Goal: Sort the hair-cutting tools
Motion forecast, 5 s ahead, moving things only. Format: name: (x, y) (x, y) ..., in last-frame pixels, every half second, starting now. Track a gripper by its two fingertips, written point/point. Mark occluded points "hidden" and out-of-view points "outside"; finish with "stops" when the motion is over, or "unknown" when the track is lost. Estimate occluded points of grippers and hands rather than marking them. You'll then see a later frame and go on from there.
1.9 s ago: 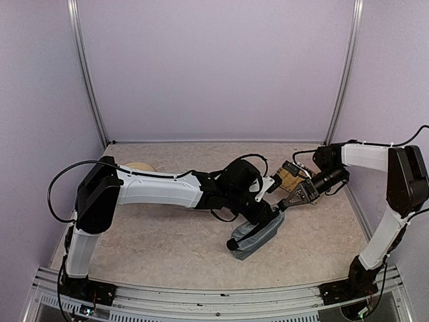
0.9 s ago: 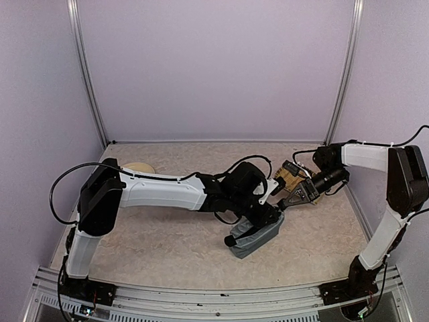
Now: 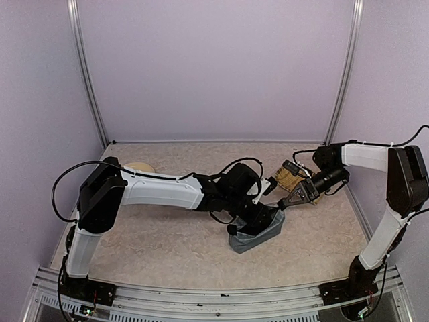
robot's left gripper: (263, 215)/(269, 219) (260, 199)/(270, 205) (217, 225)/(229, 226) (225, 223)/(226, 223) (218, 215)/(218, 215) (217, 214)/(227, 213) (224, 232)/(232, 232) (220, 223)/(230, 222) (169, 189)/(182, 185) (161, 197)/(169, 193) (160, 192)/(170, 186)
robot's right gripper: (285, 204)/(285, 204) (285, 204)/(285, 204) (286, 203)/(286, 203) (286, 205)/(287, 205) (290, 204)/(290, 204) (289, 205)/(289, 205) (290, 205)/(290, 205) (289, 207)/(290, 207) (290, 206)/(296, 199) (297, 193)/(307, 179) (302, 185)/(313, 168)

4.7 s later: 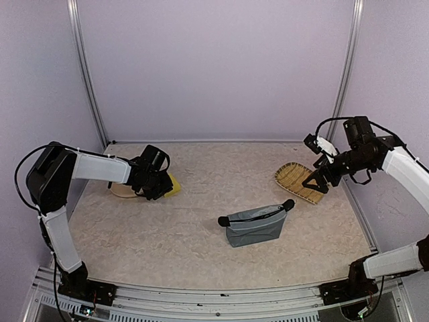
yellow sponge: (168, 185) (168, 186) (170, 185) (217, 162) (230, 158) (232, 156) (232, 156) (234, 165) (238, 167) stops
robot's left gripper: (164, 193)/(170, 188) (157, 189)/(165, 183) (167, 187)/(168, 186) (209, 165)/(210, 165) (221, 162)/(221, 162) (222, 160)/(223, 160) (222, 160)/(223, 160) (215, 152)/(230, 157) (229, 166)/(238, 171) (228, 165)/(239, 171) (234, 169)/(241, 173)
robot's right gripper: (303, 184)/(315, 166) (301, 184)/(312, 167) (303, 181)/(316, 164) (286, 165)/(290, 154) (253, 162)/(249, 154) (244, 163)/(240, 160) (240, 162)/(239, 161) (245, 171)/(245, 171) (247, 170)/(247, 170) (249, 171)/(249, 171) (250, 172)/(250, 172)

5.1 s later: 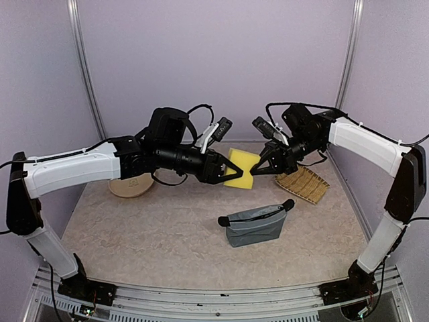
grey zippered pouch: (255, 225) (255, 225) (255, 225) (255, 226) (255, 227) (253, 229) (250, 235) (245, 238) (244, 237) (245, 234) (246, 232)
yellow sponge: (241, 168) (247, 178) (257, 194) (266, 205) (265, 206) (262, 216) (258, 227) (250, 235) (247, 235) (248, 229) (249, 224)
robot's left gripper: (236, 170)/(242, 174) (240, 177)/(240, 177) (260, 210)/(261, 211) (263, 205)/(264, 206) (264, 208)/(264, 209) (256, 220)/(257, 221) (252, 235)/(253, 236) (242, 248)/(243, 249) (240, 239)/(247, 248) (237, 227)/(246, 239) (240, 222)/(251, 234)
robot's right gripper: (250, 172)/(250, 172) (260, 175)/(257, 170) (282, 192)/(286, 186) (285, 202)/(288, 197) (285, 205)/(285, 205) (283, 207)/(283, 207) (282, 206)/(282, 206) (275, 215)/(275, 215) (276, 212)/(276, 212) stops

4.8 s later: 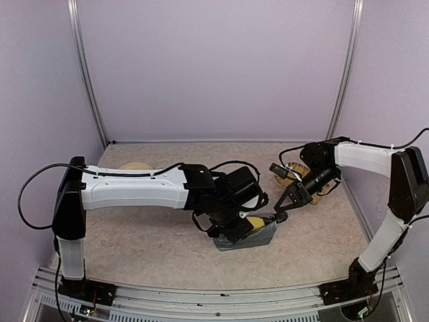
grey zippered pouch: (246, 232) (246, 232) (246, 232) (246, 231) (245, 231) (245, 231) (246, 229) (248, 227) (252, 221) (257, 215) (263, 215)
yellow sponge: (249, 225) (249, 222) (247, 222) (246, 220) (246, 218) (247, 218) (251, 220) (255, 223) (257, 220) (259, 213) (262, 207)
robot's left gripper: (236, 225)/(246, 238) (242, 218)/(253, 230) (242, 203)/(257, 218) (239, 206)/(251, 216) (239, 212)/(249, 219) (242, 216)/(246, 219) (244, 225)/(245, 226) (254, 229)/(254, 229) (247, 222)/(250, 223) (252, 211)/(259, 213) (239, 197)/(263, 207)
robot's right gripper: (276, 210)/(276, 209) (277, 212)/(277, 209) (275, 198)/(275, 194) (270, 204)/(271, 200) (260, 210)/(261, 205) (258, 208)/(258, 208) (261, 205)/(261, 205) (265, 216)/(265, 216) (265, 212)/(265, 212) (266, 211)/(266, 211) (271, 205)/(271, 205)

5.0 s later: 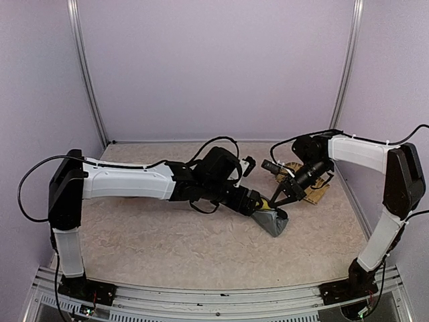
grey zippered pouch: (264, 215) (261, 211) (262, 210) (263, 210) (259, 222) (254, 236) (249, 238) (249, 235) (247, 238) (240, 243) (231, 243)
yellow sponge: (263, 206) (261, 207) (262, 206) (263, 206) (262, 214) (260, 225) (257, 229) (257, 230) (254, 231) (247, 233) (240, 234)
robot's left gripper: (238, 195)/(262, 206) (214, 181)/(235, 183) (228, 202)/(236, 202) (232, 198)/(238, 198) (235, 196)/(236, 196) (222, 231)/(223, 231) (221, 224)/(222, 224) (223, 219)/(224, 219) (222, 221)/(223, 221) (214, 226)/(215, 226) (203, 221)/(204, 221)
robot's right gripper: (272, 205)/(272, 205) (276, 206)/(276, 206) (277, 206)/(277, 206) (278, 206)/(278, 206) (278, 205)/(278, 204) (275, 216)/(275, 215) (270, 198)/(270, 189) (259, 223)/(257, 213) (252, 230)/(251, 226) (246, 240)/(246, 235) (245, 222)/(245, 208)

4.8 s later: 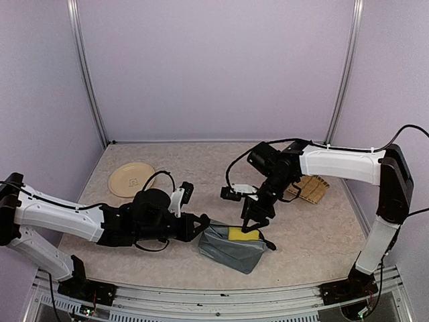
grey zippered pouch: (234, 246) (225, 239) (222, 243) (218, 248) (221, 248) (225, 248) (225, 248) (225, 248) (223, 249) (224, 256) (223, 249)
yellow sponge: (243, 236) (233, 231) (230, 233) (225, 238) (228, 238) (231, 238) (231, 238) (231, 238) (229, 239) (228, 243) (228, 238)
robot's left gripper: (206, 224)/(207, 224) (197, 219)/(198, 219) (198, 218)/(199, 218) (197, 218)/(198, 219) (171, 198)/(200, 207) (196, 177)/(209, 191) (224, 239)/(228, 257) (217, 248)/(218, 254) (216, 242)/(216, 243) (214, 220)/(214, 221) (208, 209)/(227, 227)
robot's right gripper: (244, 231)/(244, 218) (248, 223)/(248, 206) (230, 229)/(230, 218) (225, 235)/(225, 235) (229, 220)/(229, 220) (230, 233)/(230, 232) (230, 233)/(230, 233) (230, 234)/(230, 234) (229, 236)/(229, 235) (226, 242)/(226, 242) (226, 231)/(226, 231)

